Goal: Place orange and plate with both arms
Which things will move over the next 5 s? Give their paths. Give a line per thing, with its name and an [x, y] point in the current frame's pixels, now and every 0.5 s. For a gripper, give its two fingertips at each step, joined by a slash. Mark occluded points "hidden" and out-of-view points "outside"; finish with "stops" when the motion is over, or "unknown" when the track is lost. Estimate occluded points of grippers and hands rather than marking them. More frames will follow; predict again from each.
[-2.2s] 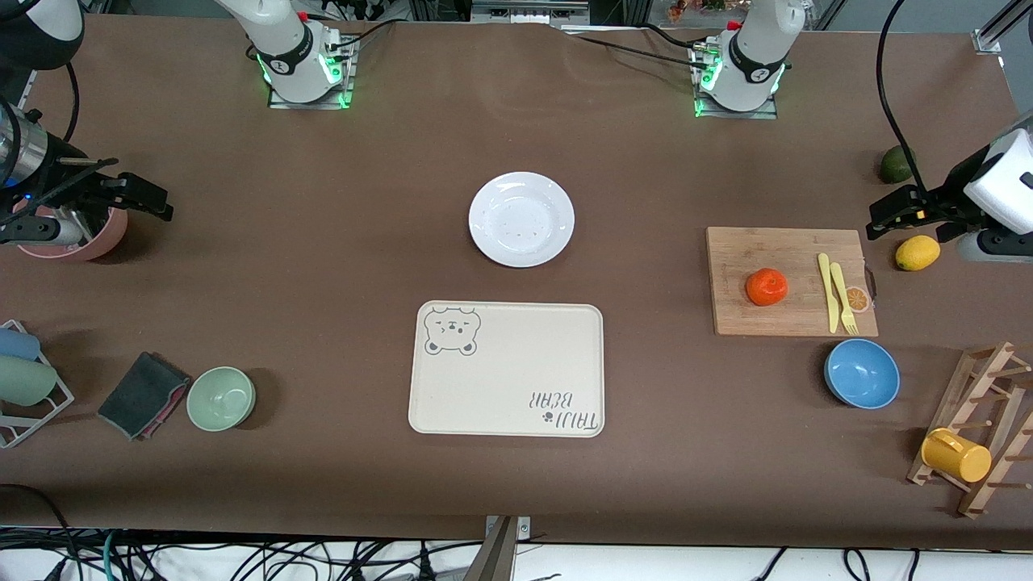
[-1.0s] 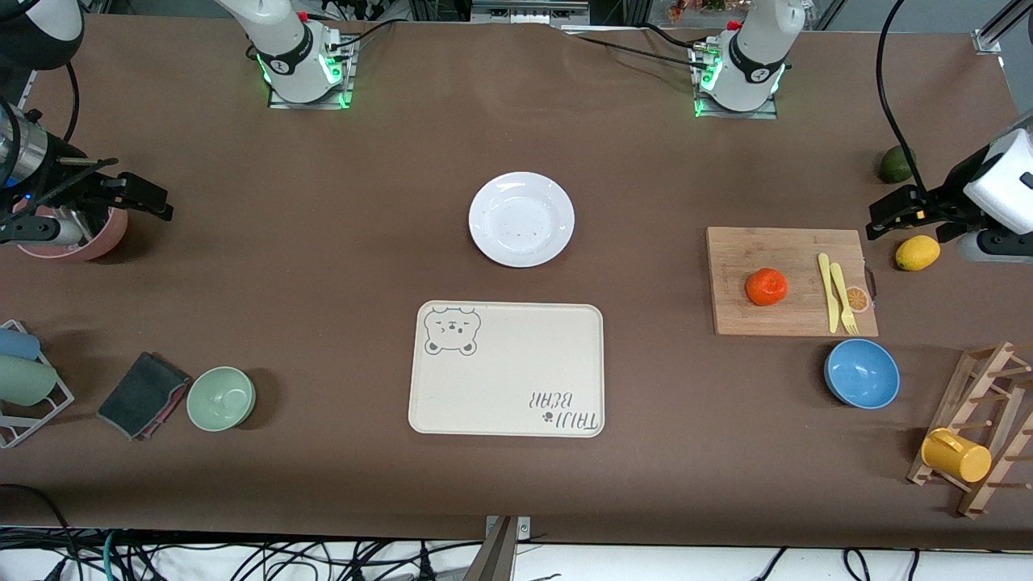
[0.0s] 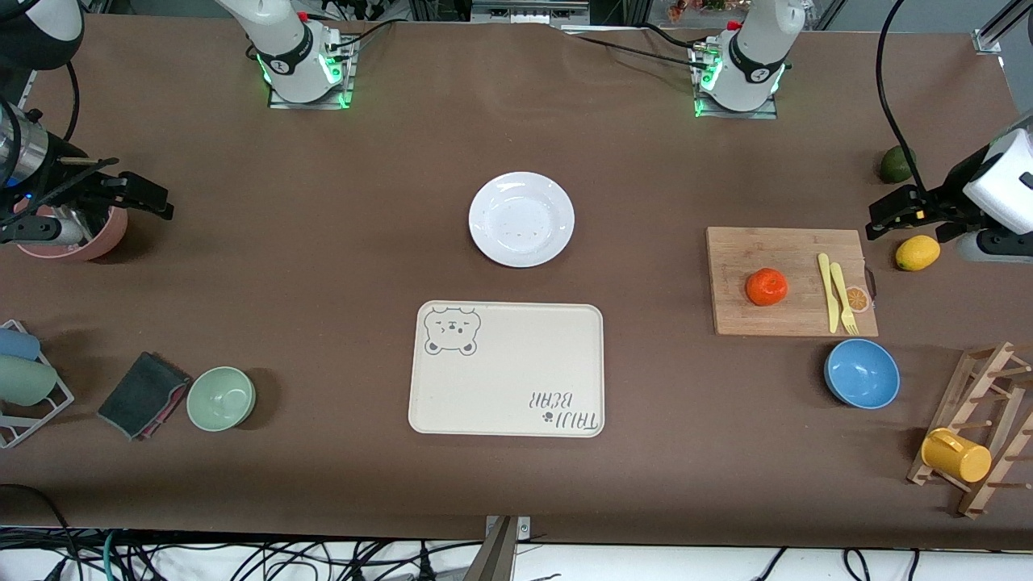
robot's left gripper: [870, 233]/[935, 235] [870, 233]/[934, 236] [870, 233]/[934, 236] [870, 233]/[934, 236] [870, 233]/[934, 236] [844, 236]/[905, 242] [799, 276]/[850, 278] [783, 287]/[831, 289] [766, 286]/[810, 287] [757, 283]/[801, 285] [752, 280]/[794, 281]

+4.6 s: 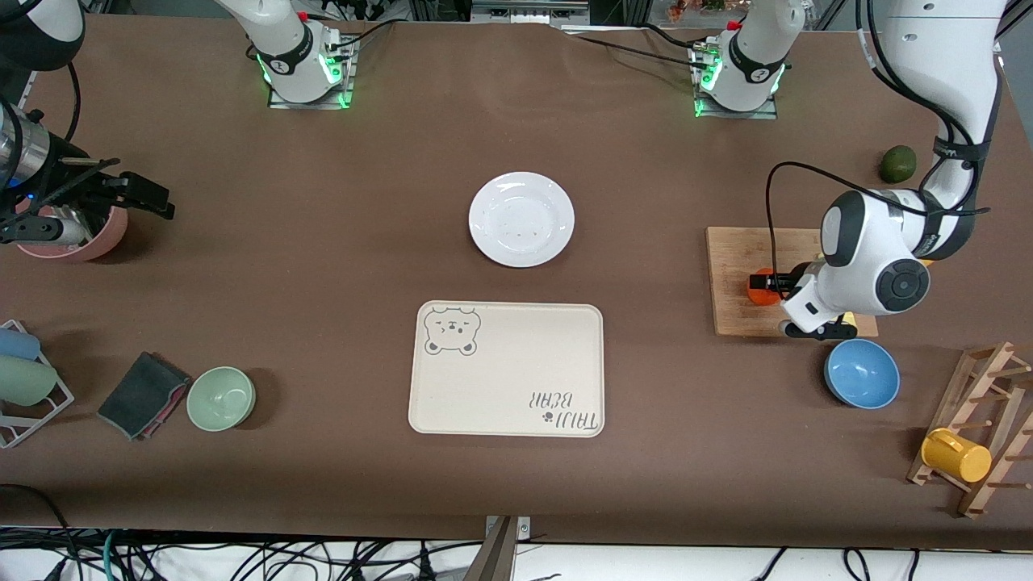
orange: [767, 287] [767, 287] [767, 287] [767, 287] [767, 287] [767, 287] [736, 283] [689, 278] hidden hidden hidden
robot's left gripper: [755, 282]/[797, 284] [751, 280]/[793, 281] [749, 279]/[791, 280] [747, 281]/[789, 283] [747, 281]/[787, 282] [749, 282]/[780, 283] [735, 286]/[767, 286] [649, 267]/[680, 265] [568, 229]/[599, 224] [509, 204]/[539, 197] [500, 211]/[529, 203]

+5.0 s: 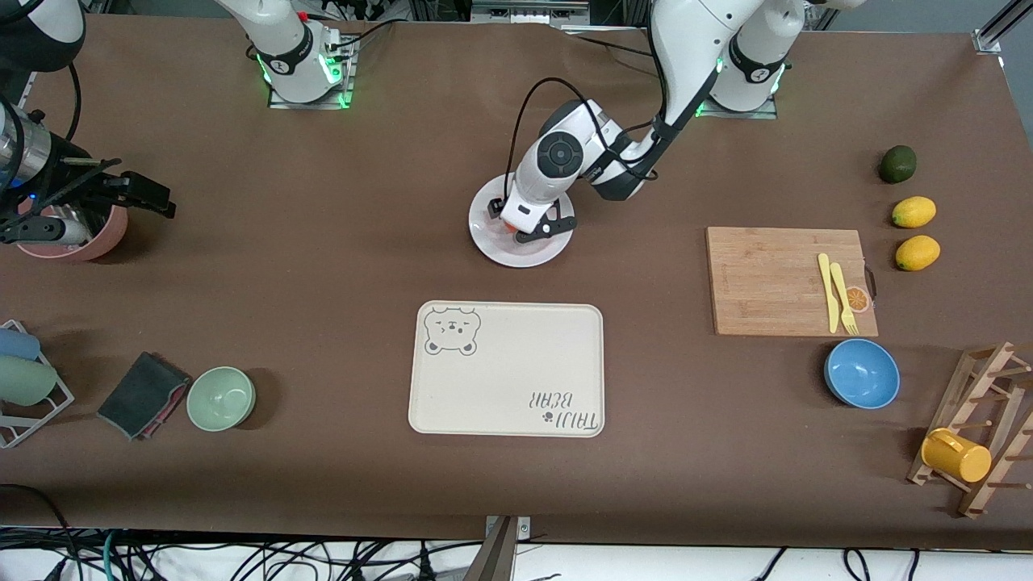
orange: hidden [520, 215] [520, 215] [520, 215] [520, 215] [520, 215] [521, 215] [523, 215] [530, 224] [531, 247] [521, 292]
white plate: [521, 220] [521, 220] [521, 220] [521, 220] [521, 220] [521, 220] [522, 220] [524, 218] [529, 225] [529, 245] [519, 291]
robot's left gripper: [500, 212]/[530, 204] [506, 230]/[544, 216] [606, 273]/[649, 262] [722, 304]/[767, 292] [815, 309]/[865, 296] [839, 294]/[893, 284] [863, 262]/[919, 260] [856, 237]/[917, 241] stops
robot's right gripper: [112, 211]/[170, 212] [148, 215]/[203, 214] [249, 198]/[289, 192] [327, 212]/[348, 202] [392, 225]/[411, 208] [443, 230]/[463, 214] [473, 233]/[490, 221] [482, 231]/[488, 227] [488, 229]/[489, 228] [496, 249]/[497, 248] [479, 319]/[480, 319]

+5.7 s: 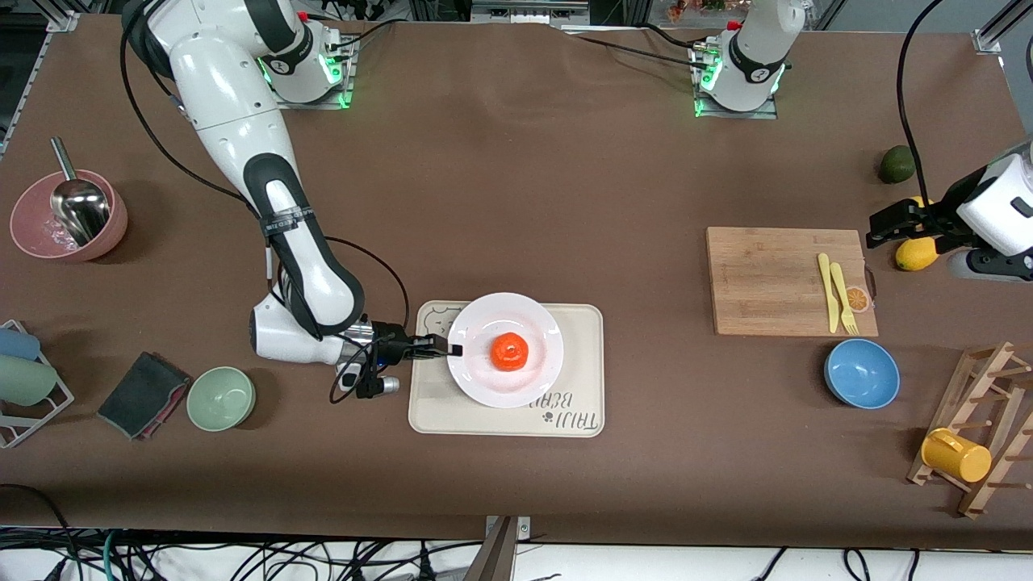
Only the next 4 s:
robot's right gripper: [460, 350]/[461, 350] [462, 355]/[463, 354] [447, 363]/[462, 356] [380, 372]/[412, 347] [202, 338]/[247, 316] [75, 264]/[133, 247] [63, 236]/[121, 220] [52, 191]/[117, 190] [52, 192]/[114, 197]

